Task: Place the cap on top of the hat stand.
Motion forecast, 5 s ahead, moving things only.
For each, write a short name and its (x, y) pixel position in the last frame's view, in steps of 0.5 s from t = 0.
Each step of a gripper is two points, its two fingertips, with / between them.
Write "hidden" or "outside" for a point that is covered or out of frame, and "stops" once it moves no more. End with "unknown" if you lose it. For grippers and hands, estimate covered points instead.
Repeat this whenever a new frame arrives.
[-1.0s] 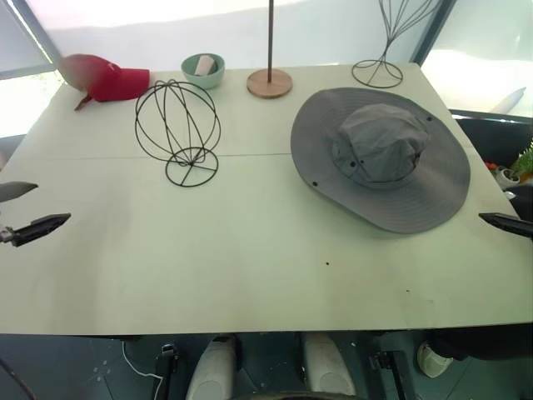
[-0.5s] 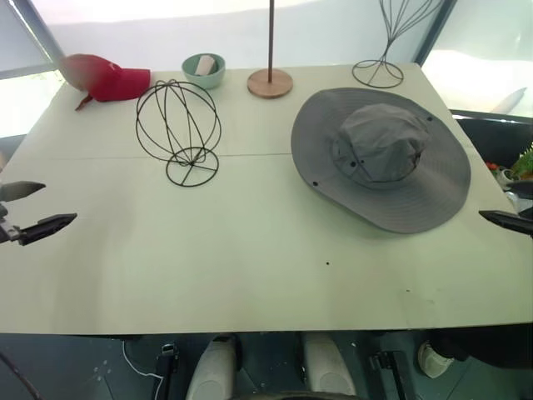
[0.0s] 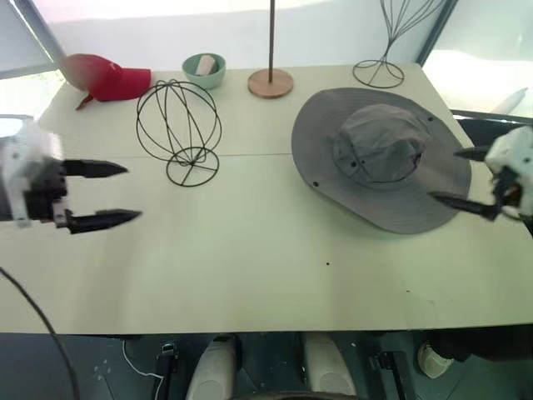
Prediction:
gray wide-brim hat: (381, 158) (381, 158) (381, 158) (376, 153) (354, 127) (203, 66) (125, 66) (140, 92) (142, 120) (147, 134) (161, 143)
left gripper: (128, 170)/(142, 213) (195, 176)/(195, 222) (214, 175)/(213, 221) (215, 168)/(218, 213) (206, 152)/(218, 197) (103, 118)/(137, 157) (45, 114)/(89, 149) (26, 146)/(0, 206) (15, 154)/(0, 210) (13, 162)/(0, 214) (35, 167)/(0, 221)
right gripper: (454, 153)/(428, 193) (370, 191)/(347, 218) (349, 195)/(335, 215) (343, 190)/(339, 197) (339, 151)/(336, 155) (244, 66)/(242, 69) (181, 42)/(180, 47) (196, 106)/(196, 110) (191, 149)/(192, 153) (194, 163)/(197, 172) (206, 147)/(214, 172)

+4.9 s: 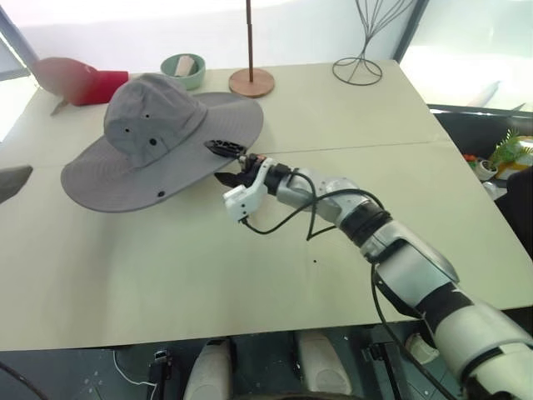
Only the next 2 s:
left gripper: (32, 168)/(0, 221) (45, 167)/(0, 223) (42, 159)/(0, 217) (36, 169)/(0, 224) (28, 184)/(0, 235)
right gripper: (204, 143)/(214, 174) (212, 161)/(213, 166) (217, 162)/(219, 167) (277, 147)/(272, 176) (335, 132)/(324, 178)

